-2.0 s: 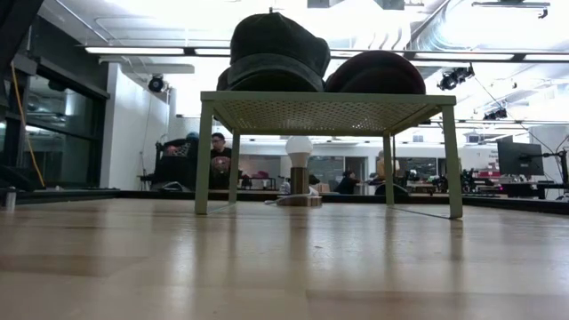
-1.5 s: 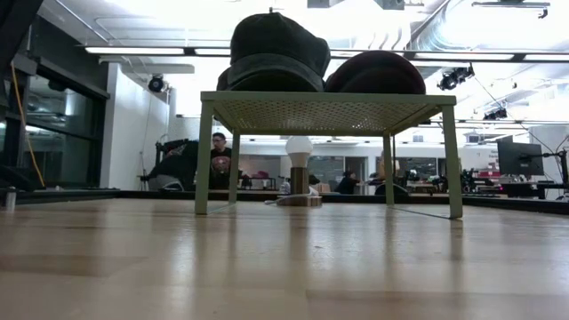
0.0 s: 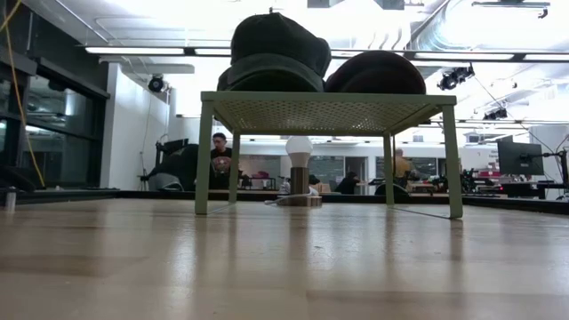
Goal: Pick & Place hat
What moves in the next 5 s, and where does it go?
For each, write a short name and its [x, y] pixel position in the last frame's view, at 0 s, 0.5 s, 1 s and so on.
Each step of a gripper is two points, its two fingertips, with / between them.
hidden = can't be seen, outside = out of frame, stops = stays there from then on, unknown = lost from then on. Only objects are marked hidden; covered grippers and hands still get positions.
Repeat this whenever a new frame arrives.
maroon cap: hidden hidden [373, 0] [377, 0] [376, 9] [377, 13] [375, 19] [373, 26] [371, 31] [371, 35] [384, 59]

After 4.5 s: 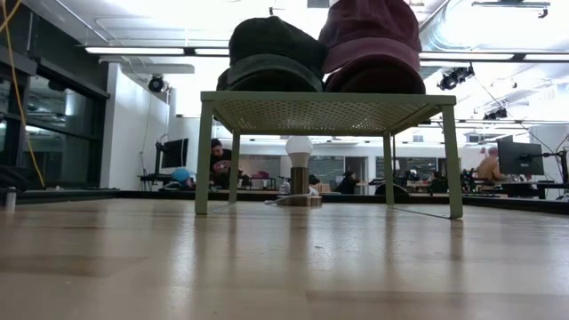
maroon cap: [371, 35] [384, 59] stops
robot's left gripper: outside outside outside outside outside outside outside outside outside [193, 9]/outside [189, 46]/[183, 18]
robot's right gripper: outside outside outside outside [372, 29]/[372, 29] [349, 52]/[349, 52] [357, 15]/[357, 15] outside outside [445, 13]/[445, 13] [463, 33]/[463, 33]

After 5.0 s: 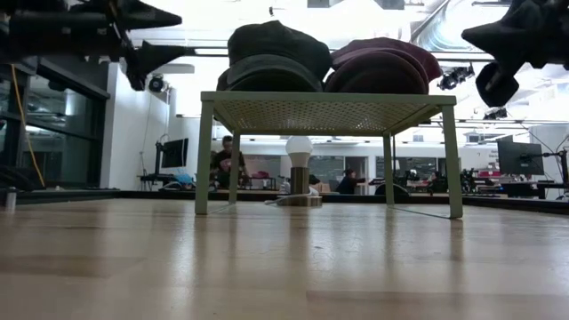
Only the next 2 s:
robot's left gripper: [189, 46]/[183, 18] [179, 69]/[174, 43] [171, 54]/[162, 26] [161, 67]/[154, 40] [159, 94]/[153, 67]
robot's right gripper: [463, 33]/[463, 33] [467, 34]/[466, 34] [463, 46]/[463, 46] [458, 68]/[458, 68] [462, 75]/[462, 75]

